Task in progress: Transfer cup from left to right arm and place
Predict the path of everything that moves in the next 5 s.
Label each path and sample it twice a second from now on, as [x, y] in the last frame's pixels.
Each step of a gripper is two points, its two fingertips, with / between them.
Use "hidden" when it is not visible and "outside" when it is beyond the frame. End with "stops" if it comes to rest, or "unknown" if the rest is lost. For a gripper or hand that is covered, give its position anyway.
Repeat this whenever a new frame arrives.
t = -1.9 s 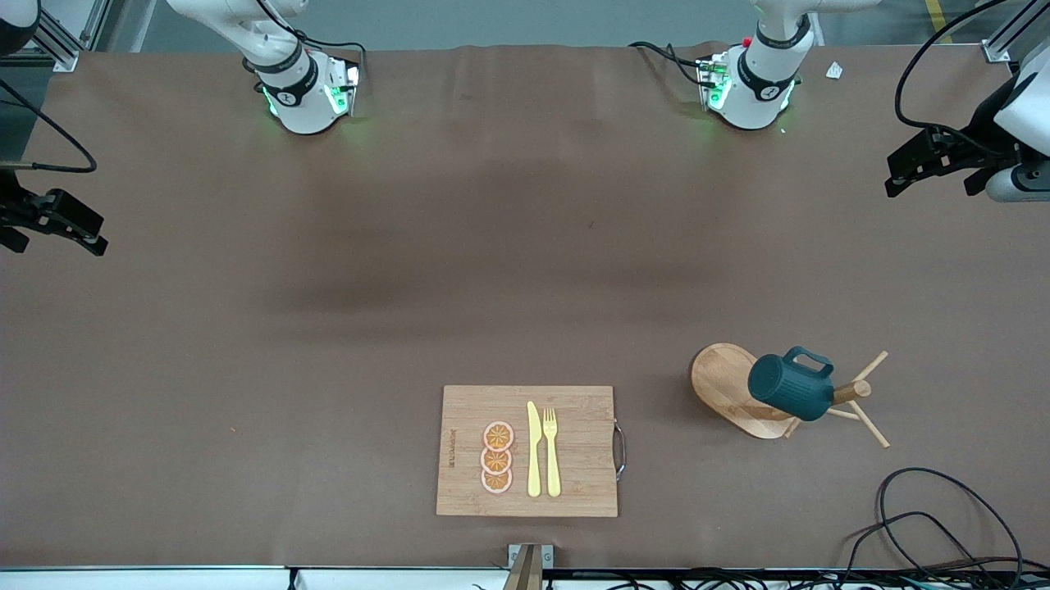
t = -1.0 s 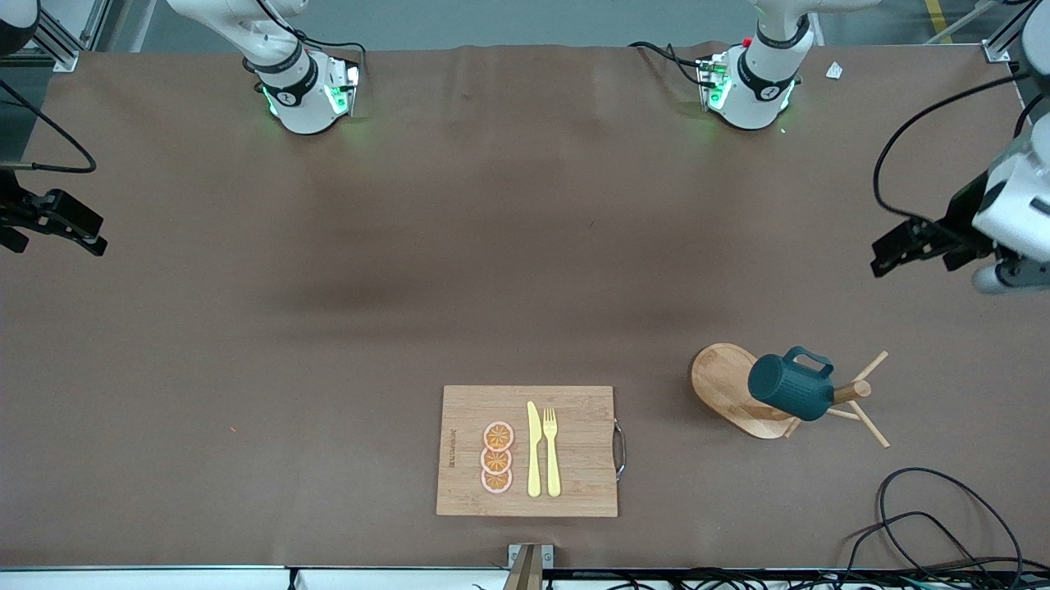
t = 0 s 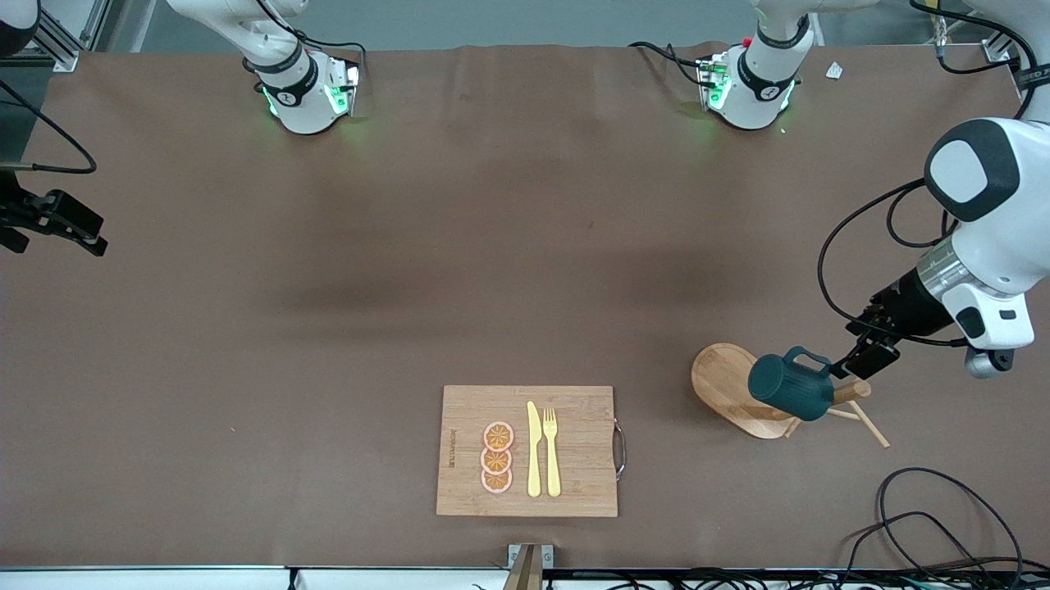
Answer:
dark teal cup: [791, 383] [791, 383] [791, 383] [791, 383] [791, 383] [791, 383] [778, 382] [733, 365] [657, 345] [594, 337] [552, 333]
robot's left gripper: [834, 374]/[849, 334] [828, 369]/[829, 328] [822, 369]/[817, 327] [813, 374]/[806, 336] [809, 380]/[803, 350] [806, 372]/[804, 362] [807, 371]/[804, 361] [751, 352]/[751, 342] [670, 324]/[674, 315] [582, 319]/[589, 312] [525, 317]/[534, 312]

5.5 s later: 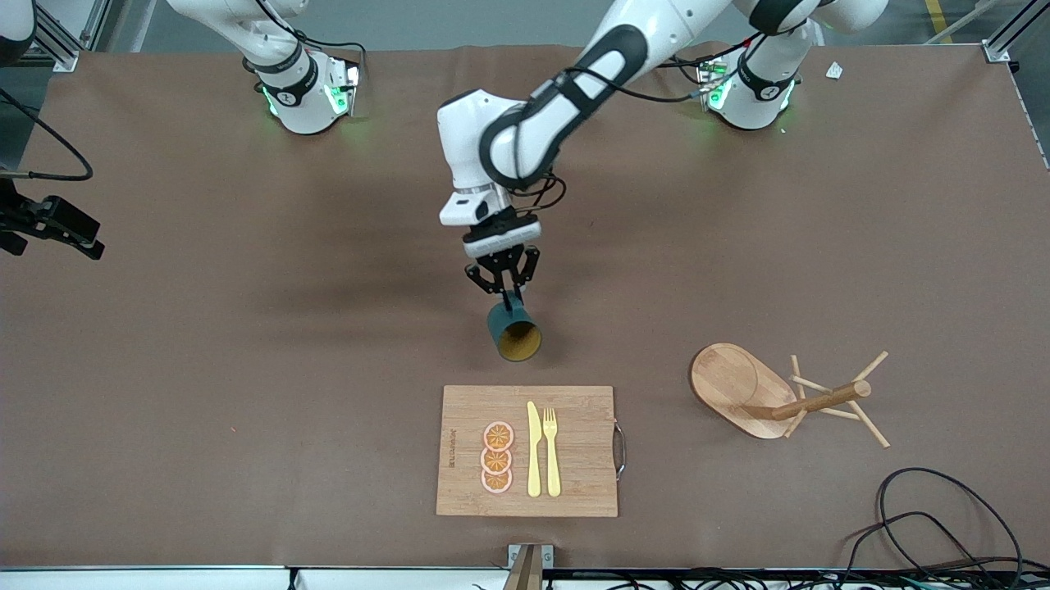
dark teal cup: [514, 329] [503, 313] [488, 302] [487, 297] [487, 297] [487, 297] [487, 297] [487, 297] [487, 297] [487, 297] hidden
robot's left gripper: [508, 307]/[518, 304] [498, 288]/[508, 286] [488, 284]/[498, 283] [482, 273]/[511, 268] [453, 210]/[493, 201] [448, 162]/[494, 146] [528, 210]/[579, 183] [679, 292]/[727, 253] [799, 307]/[851, 269] [892, 269]/[954, 246] [907, 221]/[980, 213]
robot's right gripper: [25, 249]/[97, 253] [25, 249]/[97, 253] [25, 249]/[96, 253] [25, 249]/[97, 253] [28, 249]/[99, 253] [42, 244]/[111, 248] [115, 246]/[176, 250] [265, 259]/[318, 273] [418, 274]/[462, 298] [470, 289]/[510, 313] [480, 293]/[518, 315]

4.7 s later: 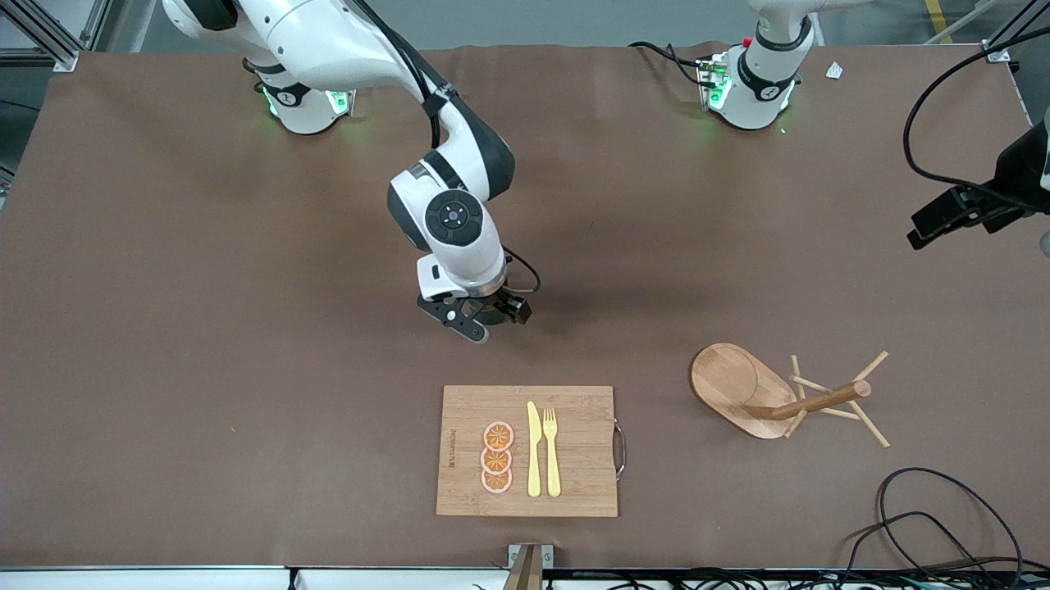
dark teal cup: [487, 297] hidden hidden hidden [301, 367] [228, 388] stops
robot's left gripper: [914, 244]/[982, 229] [893, 211]/[966, 204] [895, 203]/[968, 196] [888, 202]/[961, 197] [861, 203]/[932, 200] [870, 198]/[942, 195] [869, 198]/[941, 195] [874, 199]/[946, 195] stops
robot's right gripper: [474, 294]/[513, 317] [485, 292]/[519, 311] [497, 301]/[505, 305] [426, 321]/[428, 321] [291, 361]/[293, 361] [230, 377]/[232, 376] [222, 381]/[240, 371] [149, 386]/[204, 368] [68, 318]/[133, 313] [11, 234]/[84, 239] [17, 243]/[89, 249]

